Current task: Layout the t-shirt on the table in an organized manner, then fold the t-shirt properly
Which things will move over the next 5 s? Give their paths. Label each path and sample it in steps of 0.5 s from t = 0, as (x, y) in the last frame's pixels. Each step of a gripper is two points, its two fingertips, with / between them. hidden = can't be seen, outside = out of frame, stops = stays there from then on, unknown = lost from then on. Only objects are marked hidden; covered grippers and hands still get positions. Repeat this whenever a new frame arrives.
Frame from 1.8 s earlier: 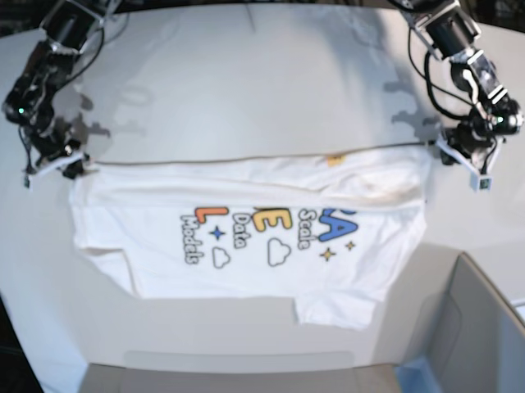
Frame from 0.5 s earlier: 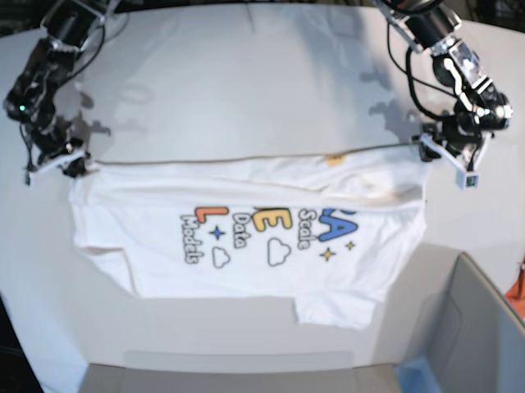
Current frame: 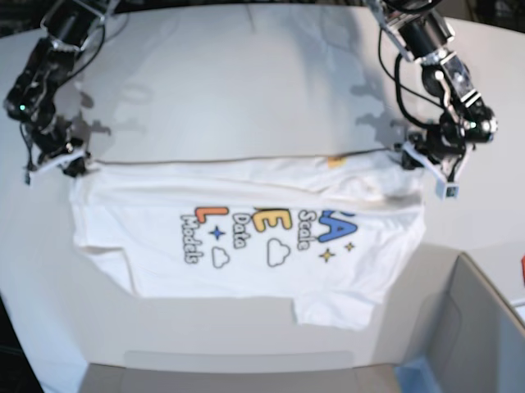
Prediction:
white printed t-shirt: (253, 228) (244, 229) (247, 223) (263, 204) (264, 178) (284, 161) (304, 144) (304, 144) (304, 145) (304, 153) (298, 161)
robot's left gripper: (413, 163)/(398, 161) (404, 167)/(402, 167) (414, 141)/(412, 141) (420, 103)/(418, 103) (429, 84)/(427, 83) (431, 77)/(429, 77) (472, 58)/(462, 55) (472, 60)/(462, 56) (472, 65)/(462, 62) (471, 78)/(461, 75) (488, 87)/(478, 83)
robot's right gripper: (76, 174)/(73, 172) (69, 173)/(67, 172) (69, 169)/(68, 169) (89, 144)/(87, 144) (70, 130)/(68, 129) (70, 128)/(67, 128) (72, 128)/(63, 127) (95, 155)/(84, 158) (162, 154)/(157, 156) (158, 165)/(155, 166) (143, 166)/(140, 167)

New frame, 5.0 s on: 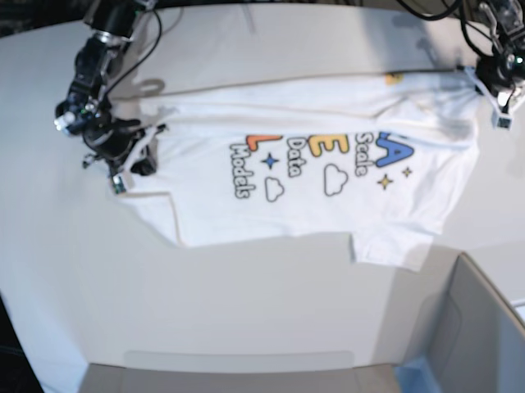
white printed t-shirt: (298, 161) (282, 160) (267, 159) stops
robot's left gripper: (488, 87)/(478, 83) (507, 75)/(497, 73) (510, 154)/(499, 151) (433, 241)/(417, 233) (376, 249)/(357, 238) (384, 259)/(364, 252) (381, 251)/(362, 246) (375, 249)/(368, 247) stops
robot's right gripper: (143, 166)/(140, 167) (131, 167)/(128, 168) (114, 166)/(111, 167) (116, 159)/(113, 160) (116, 159)/(112, 160) (116, 157)/(112, 159) (112, 171)/(108, 172) (110, 181)/(106, 183) (123, 191)/(103, 194) (108, 186)/(93, 182) (118, 196)/(104, 191)

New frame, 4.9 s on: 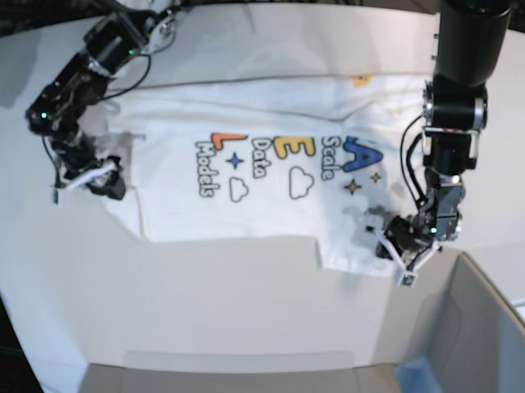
robot's left gripper: (374, 246)/(368, 244) (374, 245)/(368, 243) (374, 246)/(368, 244) (374, 246)/(368, 244) (374, 246)/(367, 244) (374, 244)/(367, 242) (373, 243)/(366, 241) (391, 246)/(386, 244) (401, 264)/(376, 254) (387, 268)/(364, 260) (385, 264)/(362, 255)
robot's right gripper: (117, 197)/(103, 192) (108, 200)/(89, 202) (121, 192)/(105, 206) (128, 188)/(113, 202) (128, 195)/(117, 205) (119, 205)/(118, 205) (112, 204)/(111, 204) (95, 207)/(95, 207) (97, 205)/(96, 206) (98, 201)/(97, 201) (98, 197)/(98, 198)

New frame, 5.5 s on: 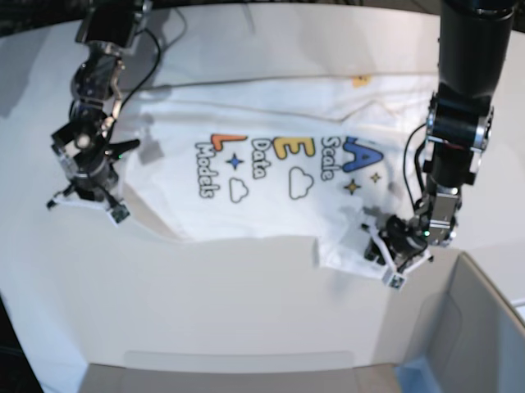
white printed t-shirt: (267, 161) (269, 161) (271, 161) (273, 159) (274, 152) (276, 145) (277, 136) (279, 132) (277, 128) (274, 126) (281, 126)
robot's left gripper: (373, 251)/(362, 246) (375, 250)/(373, 249) (387, 250)/(385, 250) (411, 245)/(409, 243) (427, 218)/(425, 217) (429, 189)/(426, 188) (426, 157)/(423, 155) (433, 135)/(431, 134) (426, 118)/(424, 116) (435, 118)/(417, 106) (446, 119)/(426, 107)
robot's right gripper: (96, 197)/(96, 197) (96, 198)/(96, 198) (98, 199)/(97, 199) (95, 199)/(94, 200) (83, 187)/(82, 188) (73, 182)/(72, 183) (68, 173)/(68, 173) (70, 162)/(70, 162) (68, 145)/(67, 146) (69, 140)/(69, 141) (71, 142)/(57, 149)

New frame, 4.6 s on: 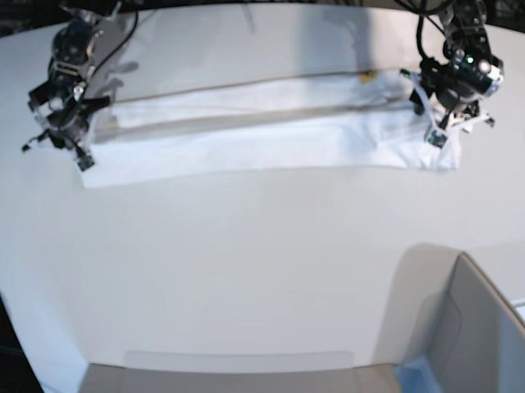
white printed t-shirt: (274, 126) (282, 126) (282, 126) (283, 128) (277, 126) (261, 121) stops
robot's left gripper: (436, 118)/(417, 105) (457, 118)/(436, 107) (481, 115)/(459, 109) (458, 136)/(437, 133) (442, 125)/(423, 123) (423, 127)/(403, 124) stops
robot's right gripper: (68, 140)/(68, 141) (69, 147)/(54, 154) (76, 169)/(60, 176) (142, 162)/(127, 169) (126, 160)/(111, 164) (116, 186)/(98, 191) (0, 162)/outside (26, 135)/(12, 133) (64, 180)/(50, 182) (60, 147)/(50, 144) (95, 145)/(85, 144)

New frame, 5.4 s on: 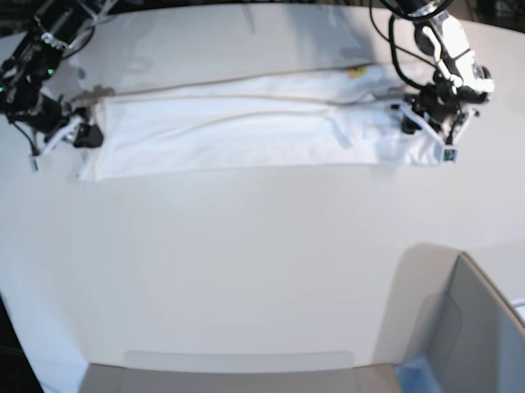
white printed t-shirt: (265, 121) (262, 122) (231, 121) (233, 121) (246, 120) (258, 119) (266, 118) (275, 117) stops
robot's left gripper: (423, 126)/(403, 123) (420, 126)/(400, 122) (418, 150)/(396, 145) (462, 137)/(441, 134) (488, 106)/(466, 104) (490, 103)/(469, 101) (484, 98)/(464, 96) (483, 96)/(462, 95) (474, 101)/(454, 98) stops
robot's right gripper: (99, 142)/(88, 141) (91, 144)/(88, 144) (57, 150)/(54, 150) (65, 169)/(62, 169) (122, 168)/(119, 170) (178, 160)/(175, 163) (217, 120)/(214, 123) (227, 132)/(225, 135) (241, 130)/(239, 134) (211, 143)/(208, 145) (232, 121)/(211, 149)

